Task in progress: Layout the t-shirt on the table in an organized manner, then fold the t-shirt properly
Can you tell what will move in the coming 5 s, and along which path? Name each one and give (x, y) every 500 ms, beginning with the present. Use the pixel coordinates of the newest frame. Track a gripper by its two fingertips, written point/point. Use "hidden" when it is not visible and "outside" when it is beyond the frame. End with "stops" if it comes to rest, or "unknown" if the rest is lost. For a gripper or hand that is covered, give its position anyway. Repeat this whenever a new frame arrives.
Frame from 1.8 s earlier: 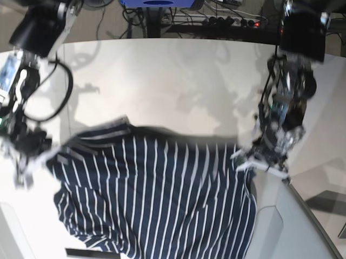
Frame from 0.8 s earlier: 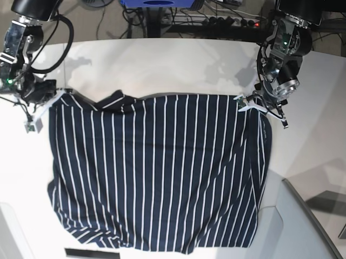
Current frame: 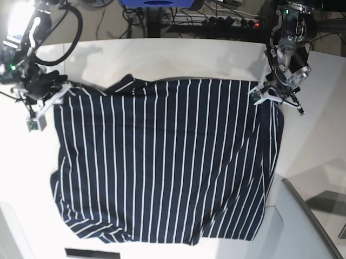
navy striped t-shirt: (164, 159) (164, 159) (164, 159) (164, 159) (164, 159) (164, 155) (164, 152) (164, 152) (175, 141) (182, 135) (184, 135)
robot's left gripper: (280, 93)/(279, 92) (306, 130)/(291, 110) (288, 117)/(287, 117) (319, 93)/(319, 93) (320, 82)/(320, 82) (320, 84)/(320, 84) (305, 93)/(305, 93) (279, 125)/(278, 125) (294, 108)/(294, 108) (298, 104)/(298, 104) (299, 109)/(299, 109)
robot's right gripper: (70, 106)/(60, 106) (80, 110)/(61, 112) (145, 67)/(128, 73) (149, 76)/(132, 79) (139, 83)/(122, 84) (132, 78)/(130, 78) (139, 66)/(138, 66) (116, 94)/(103, 95) (66, 155)/(66, 155) (86, 133)/(74, 131) (103, 130)/(93, 129)

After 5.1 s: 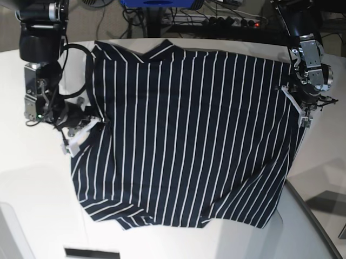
navy striped t-shirt: (184, 135) (177, 137) (172, 136) (167, 135) (163, 134) (163, 134) (162, 133) (162, 133) (166, 141) (166, 143) (165, 144)
robot's left gripper: (300, 109)/(300, 109) (300, 109)/(300, 109) (299, 111)/(299, 111) (301, 124)/(300, 124) (302, 110)/(302, 110) (302, 113)/(302, 113) (302, 113)/(302, 113) (300, 108)/(300, 108) stops
robot's right gripper: (102, 126)/(100, 126) (72, 132)/(71, 132) (52, 125)/(50, 124) (56, 147)/(45, 141) (73, 85)/(62, 80) (77, 67)/(59, 56) (78, 57)/(60, 47) (71, 57)/(70, 56) (84, 119)/(83, 118) (91, 147)/(81, 139) (85, 96)/(70, 90)

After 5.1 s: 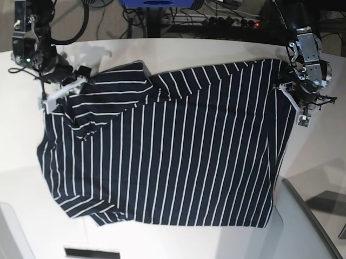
navy striped t-shirt: (164, 145) (165, 145) (166, 145) (166, 145) (166, 145) (166, 146) (166, 146) (166, 146) (166, 146) (163, 138) (163, 135)
robot's left gripper: (299, 109)/(299, 109) (300, 108)/(300, 108) (300, 108)/(300, 108) (300, 109)/(300, 109) (300, 108)/(300, 108) (300, 107)/(300, 107) (299, 107)/(299, 107) (299, 106)/(299, 106) (299, 106)/(299, 106) (298, 106)/(298, 106) (290, 107)/(290, 107)
robot's right gripper: (90, 93)/(75, 88) (84, 93)/(69, 87) (78, 88)/(77, 88) (92, 126)/(91, 126) (113, 130)/(113, 129) (142, 134)/(124, 130) (119, 128)/(102, 124) (124, 127)/(108, 122) (117, 123)/(116, 123) (73, 82)/(72, 81) (74, 58)/(74, 57)

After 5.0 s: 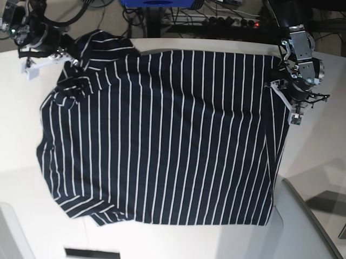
navy striped t-shirt: (163, 135) (163, 135) (164, 135) (163, 140) (158, 150) (155, 153) stops
robot's left gripper: (290, 107)/(290, 107) (283, 120)/(283, 120) (241, 139)/(241, 139) (249, 142)/(249, 142) (239, 166)/(239, 166) (259, 195)/(259, 195) (268, 133)/(268, 132) (247, 114)/(247, 114) (248, 113)/(248, 113) (276, 109)/(276, 109) (304, 93)/(304, 93)
robot's right gripper: (74, 58)/(74, 57) (47, 89)/(43, 80) (46, 120)/(45, 120) (45, 128)/(45, 128) (39, 152)/(39, 152) (11, 166)/(11, 166) (39, 118)/(35, 116) (63, 114)/(61, 114) (119, 114)/(119, 114) (114, 113)/(114, 113) (111, 113)/(111, 113)

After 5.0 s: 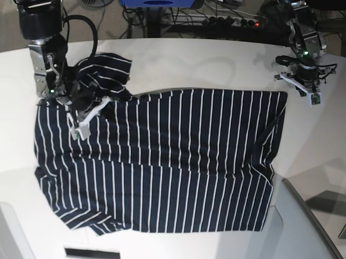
navy striped t-shirt: (154, 154) (153, 149) (153, 149) (153, 149) (153, 149) (152, 149) (152, 149) (152, 148) (152, 147) stops
robot's left gripper: (304, 93)/(304, 93) (293, 68)/(293, 68) (292, 73)/(277, 81) (284, 91)/(270, 99) (271, 94)/(271, 94) (271, 93)/(271, 93) (272, 93)/(272, 93) (272, 93)/(272, 93) (272, 92)/(272, 93) (276, 91)/(275, 91) (276, 91)/(275, 91)
robot's right gripper: (111, 113)/(111, 113) (114, 112)/(113, 112) (112, 91)/(91, 95) (66, 89)/(47, 85) (66, 68)/(52, 60) (67, 76)/(52, 68) (71, 76)/(58, 67) (62, 67)/(61, 67) (62, 50)/(62, 50) (59, 35)/(59, 35) (51, 66)/(41, 57)

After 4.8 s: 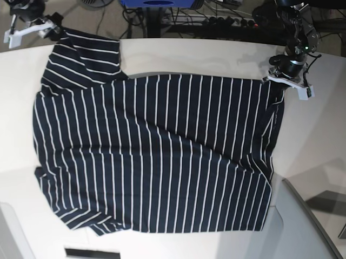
navy striped t-shirt: (151, 145) (151, 145) (151, 145) (151, 145) (153, 139) (155, 132) (156, 129) (156, 128) (157, 127) (157, 134) (156, 146)
robot's left gripper: (276, 91)/(275, 91) (276, 91)/(276, 91) (276, 90)/(276, 91) (276, 91)/(276, 91) (278, 67)/(277, 68) (280, 61)/(279, 61) (278, 53)/(278, 53) (278, 52)/(278, 53) (278, 48)/(277, 48) (289, 84)/(289, 84) (285, 110)/(285, 110)
robot's right gripper: (59, 42)/(49, 34) (46, 69)/(36, 60) (63, 72)/(53, 64) (63, 66)/(63, 65) (43, 59)/(42, 59) (44, 60)/(44, 60) (47, 55)/(46, 54) (44, 55)/(44, 55) (42, 56)/(42, 55) (40, 95)/(40, 95) (48, 128)/(47, 128)

